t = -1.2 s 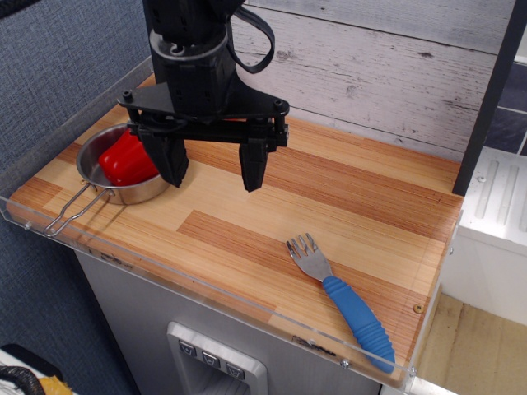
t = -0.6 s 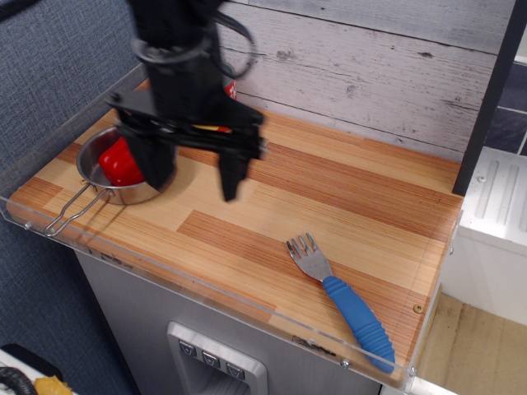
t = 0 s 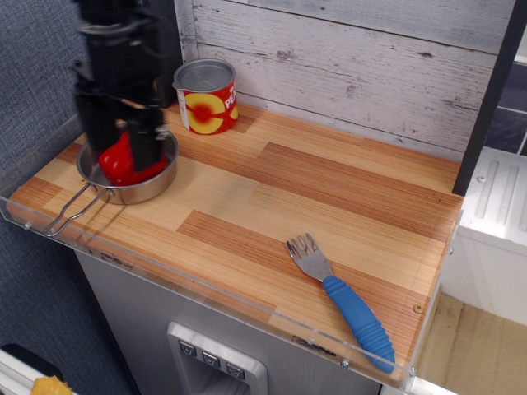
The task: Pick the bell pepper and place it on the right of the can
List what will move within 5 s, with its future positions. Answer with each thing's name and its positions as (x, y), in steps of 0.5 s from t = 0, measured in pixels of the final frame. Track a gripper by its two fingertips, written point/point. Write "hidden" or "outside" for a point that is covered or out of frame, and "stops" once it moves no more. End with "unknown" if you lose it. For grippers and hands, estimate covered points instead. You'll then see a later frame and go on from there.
red bell pepper: (133, 157) (133, 157) (133, 157) (133, 157) (133, 157) (128, 153) (134, 125) (196, 120) (282, 139) (295, 146) (303, 151)
black robot gripper: (102, 151)/(145, 171) (98, 141)/(132, 164) (95, 144)/(125, 168) (100, 152)/(129, 175) (105, 160)/(129, 181) (100, 157)/(124, 177) (106, 130)/(133, 149) (166, 124)/(201, 142) (250, 145)/(291, 159) (267, 156)/(310, 167) (274, 160)/(321, 170)

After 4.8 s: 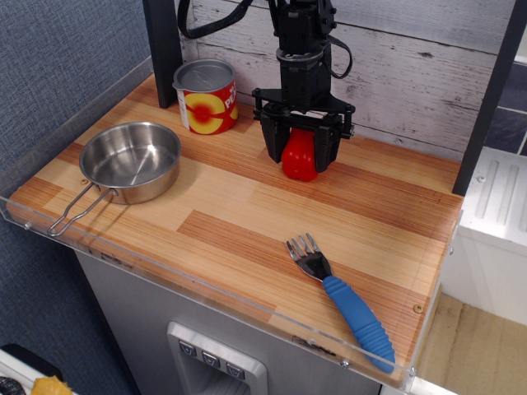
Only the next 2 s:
black robot gripper: (277, 162)/(322, 171) (270, 157)/(321, 169) (271, 130)/(323, 144) (216, 133)/(268, 159) (166, 143)/(217, 172)

